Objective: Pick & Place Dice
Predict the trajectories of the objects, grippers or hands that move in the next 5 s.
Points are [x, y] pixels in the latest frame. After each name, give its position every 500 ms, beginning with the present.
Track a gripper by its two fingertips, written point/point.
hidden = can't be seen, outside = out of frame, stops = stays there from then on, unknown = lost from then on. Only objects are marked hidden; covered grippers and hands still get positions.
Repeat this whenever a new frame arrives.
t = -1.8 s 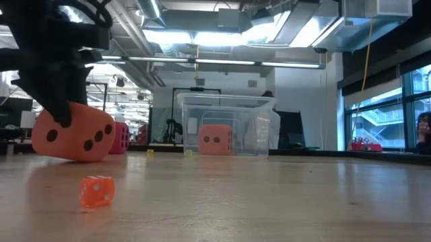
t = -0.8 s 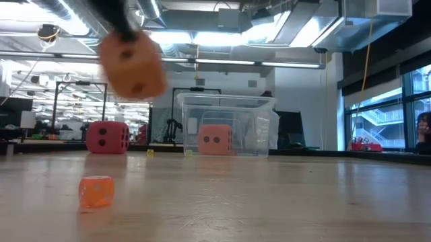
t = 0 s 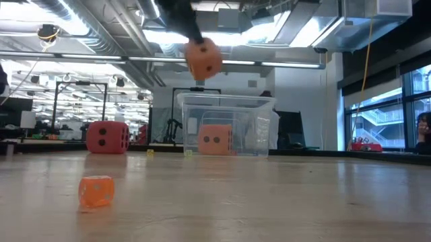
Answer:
large orange foam die: [203, 58] [200, 85] [198, 102] [196, 105] stops
robot's left gripper: [199, 41]/[200, 40] [205, 72]/[206, 71] [198, 86]/[198, 86] [193, 94]/[193, 94] [193, 94]/[193, 94] [191, 93]/[193, 93] [201, 64]/[205, 61] [173, 58]/[178, 52] [146, 91]/[155, 86] [141, 106]/[146, 106] [147, 132]/[150, 132]

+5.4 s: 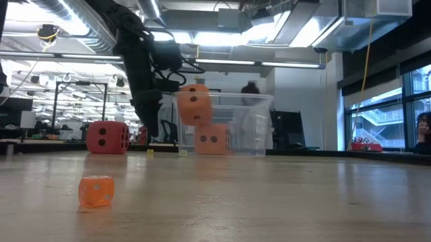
large orange foam die: [194, 106] [195, 108] [196, 110] [204, 110] [214, 111] [218, 111] stops
clear plastic bin: [222, 124] [222, 124] [222, 124] [230, 124] [241, 125] [245, 125] stops
large orange foam die: [212, 139] [216, 139] [217, 140] [224, 140] [234, 140] [238, 141] stops
small yellow die: [150, 153] [150, 153] [150, 153] [150, 153] [150, 153] [150, 153] [150, 153] [150, 153] [150, 153] [150, 153] [164, 124]
small yellow-green die: [183, 153] [182, 153] [182, 153] [191, 153] [203, 153] [208, 154] stops
small red die: [230, 153] [233, 153] [238, 153] [245, 153] [255, 153] [259, 153] stops
robot's left gripper: [149, 137]/[151, 139] [157, 119]/[161, 120] [159, 113]/[164, 112] [176, 104]/[176, 104] [190, 103]/[190, 103] [160, 105]/[160, 104] [153, 124]/[156, 123] [148, 145]/[151, 146] [146, 153]/[147, 154] stops

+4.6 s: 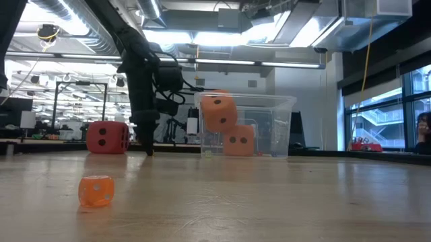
small yellow die: [150, 153] [167, 117] [184, 81] [200, 57] [215, 83] hidden hidden hidden hidden hidden [221, 70]
robot's left gripper: [147, 153]/[147, 154] [148, 151]/[148, 151] [159, 110]/[159, 110] [198, 55]/[199, 54] [212, 81]/[212, 81] [206, 97]/[206, 97] [207, 97]/[207, 96] [207, 96]/[210, 95] [201, 97]/[210, 91] [202, 95]/[211, 89] [212, 80]/[219, 70]

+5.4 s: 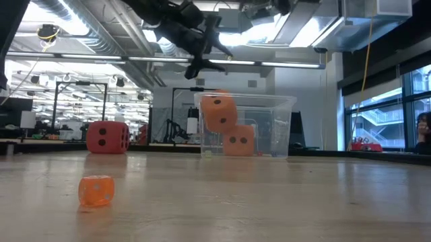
small yellow die: [230, 58] [240, 77] [261, 137] [267, 151] [270, 153] stops
robot's left gripper: [222, 70]/[229, 58] [225, 68]/[231, 56] [224, 71]/[230, 60] [196, 63]/[200, 51] [154, 48]/[153, 40] [120, 73]/[115, 63] [42, 84]/[19, 69] outside outside outside outside
robot's right gripper: [236, 1]/[236, 1] [231, 28]/[231, 28] [227, 49]/[227, 49] [240, 24]/[240, 24] [288, 14]/[288, 14] [298, 10]/[298, 11] [298, 9]/[298, 10] [297, 10]/[298, 11] [299, 6]/[300, 7] stops

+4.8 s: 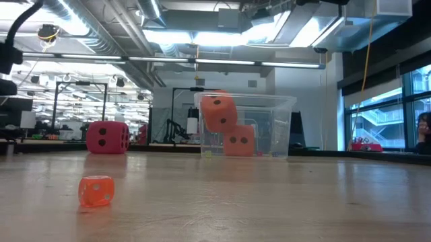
small blue die: hidden hidden hidden hidden hidden hidden [172, 32] [208, 61] [214, 85] hidden hidden
robot's left gripper: outside outside outside outside outside [44, 82]/[43, 81] [169, 32]/[170, 32] [209, 57]/[210, 57] [212, 85]/[212, 85] [208, 94]/[208, 94] [206, 95]/[206, 94]
robot's right gripper: [300, 5]/[300, 6] [300, 5]/[300, 6] [300, 5]/[300, 6] [300, 5]/[300, 6] [299, 5]/[299, 6] [298, 6]/[298, 7] [293, 9]/[294, 9] [291, 5]/[291, 6] [291, 6]/[291, 6] [292, 6]/[292, 7] [294, 8]/[295, 9]

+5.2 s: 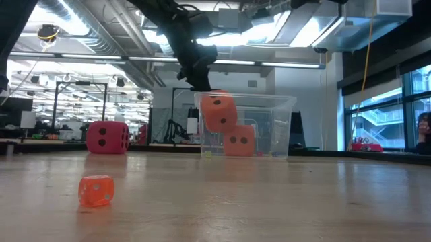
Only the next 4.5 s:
robot's left gripper: [206, 94]/[206, 94] [212, 91]/[215, 91] [217, 85]/[222, 83] [185, 27]/[185, 16] outside outside outside outside outside outside
robot's right gripper: [294, 9]/[294, 9] [293, 9]/[294, 10] [292, 11]/[293, 12] [283, 15]/[283, 16] [276, 21]/[277, 22] [276, 22]/[276, 23] [281, 15]/[282, 16] [282, 13]/[283, 15] [289, 5]/[289, 6] [292, 3]/[293, 5]

